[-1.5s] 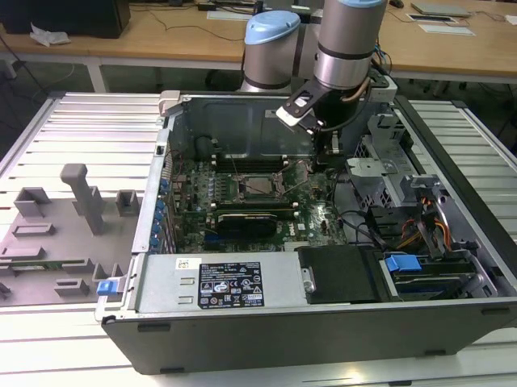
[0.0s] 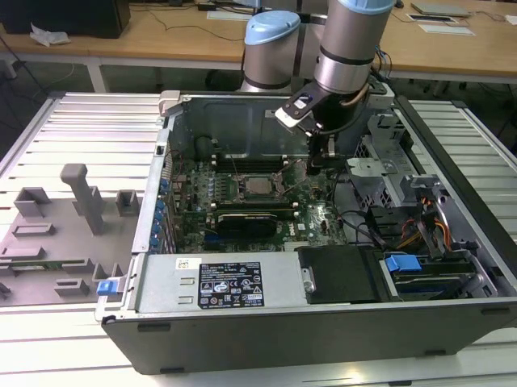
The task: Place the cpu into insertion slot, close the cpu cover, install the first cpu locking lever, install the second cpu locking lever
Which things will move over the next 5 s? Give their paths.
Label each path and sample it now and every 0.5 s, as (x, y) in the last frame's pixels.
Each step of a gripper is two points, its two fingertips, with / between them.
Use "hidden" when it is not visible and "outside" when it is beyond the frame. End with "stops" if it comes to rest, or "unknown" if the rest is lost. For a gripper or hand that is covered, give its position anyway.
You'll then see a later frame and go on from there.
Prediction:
metal CPU socket cover: (293, 177) (289, 177) (286, 176) (282, 175) (273, 176) (262, 183) stops
gripper: (311, 174)/(311, 174) (307, 174)/(307, 174) (303, 174)/(303, 174) (294, 174)/(294, 174) (285, 174)/(285, 174) (284, 174)/(284, 174) (272, 176)/(272, 175) (266, 177)/(266, 177) (262, 180)/(262, 180) stops

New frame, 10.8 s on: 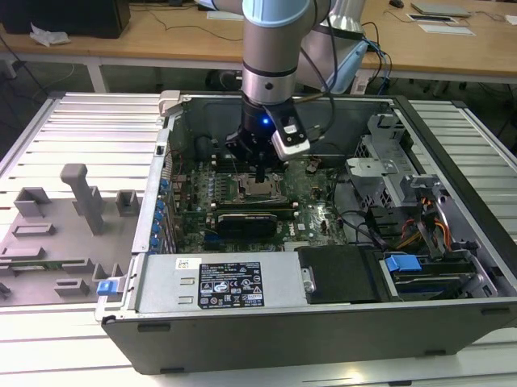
gripper: (260, 181)/(260, 181) (260, 181)/(260, 181) (259, 183)/(259, 183) (255, 184)/(255, 184) (250, 185)/(250, 185) (247, 186)/(246, 186) stops

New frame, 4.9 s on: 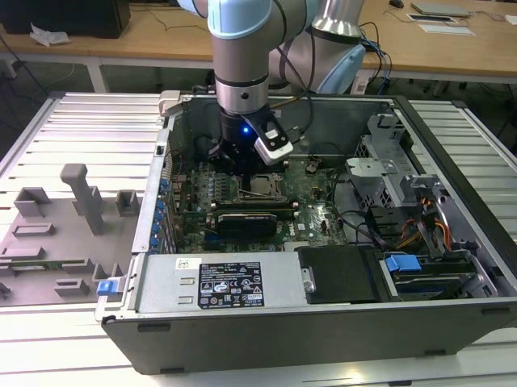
gripper: (247, 189)/(246, 189) (245, 187)/(245, 187) (244, 186)/(244, 186) (244, 186)/(244, 187) (246, 186)/(245, 187) (247, 186)/(246, 186) (247, 185)/(246, 185) (247, 182)/(247, 182) (250, 182)/(250, 182) (259, 183)/(259, 183) (260, 181)/(260, 181)

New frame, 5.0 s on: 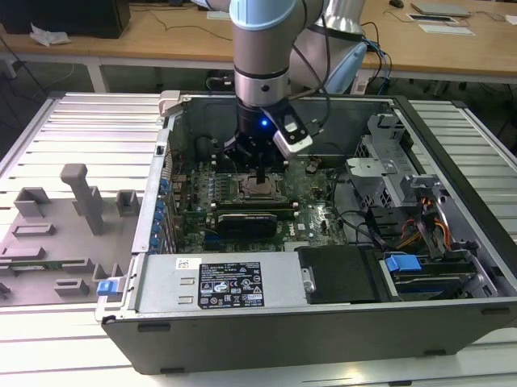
gripper: (260, 181)/(260, 181) (261, 175)/(261, 175) (261, 172)/(261, 172) (261, 172)/(261, 172) (261, 172)/(261, 172) (261, 172)/(261, 172) (261, 172)/(261, 172) (255, 172)/(255, 172) (242, 172)/(242, 172) (231, 172)/(230, 172) (229, 172)/(229, 172)

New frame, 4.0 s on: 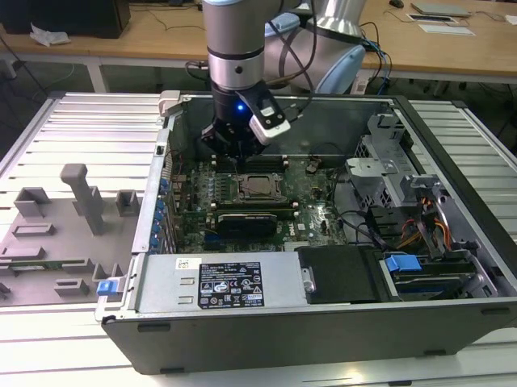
wire CPU locking lever: (233, 162) (233, 162) (233, 162) (233, 162) (233, 162) (234, 162) (235, 162) (236, 162) (238, 161) (240, 162) (245, 164)
gripper: (242, 172)/(242, 172) (231, 172)/(230, 172) (229, 172)/(229, 172) (229, 170)/(229, 170) (229, 167)/(229, 167) (224, 166)/(224, 166) (223, 160)/(222, 160) (222, 152)/(222, 152) (225, 150)/(225, 150) (238, 151)/(238, 151) (249, 151)/(249, 151)

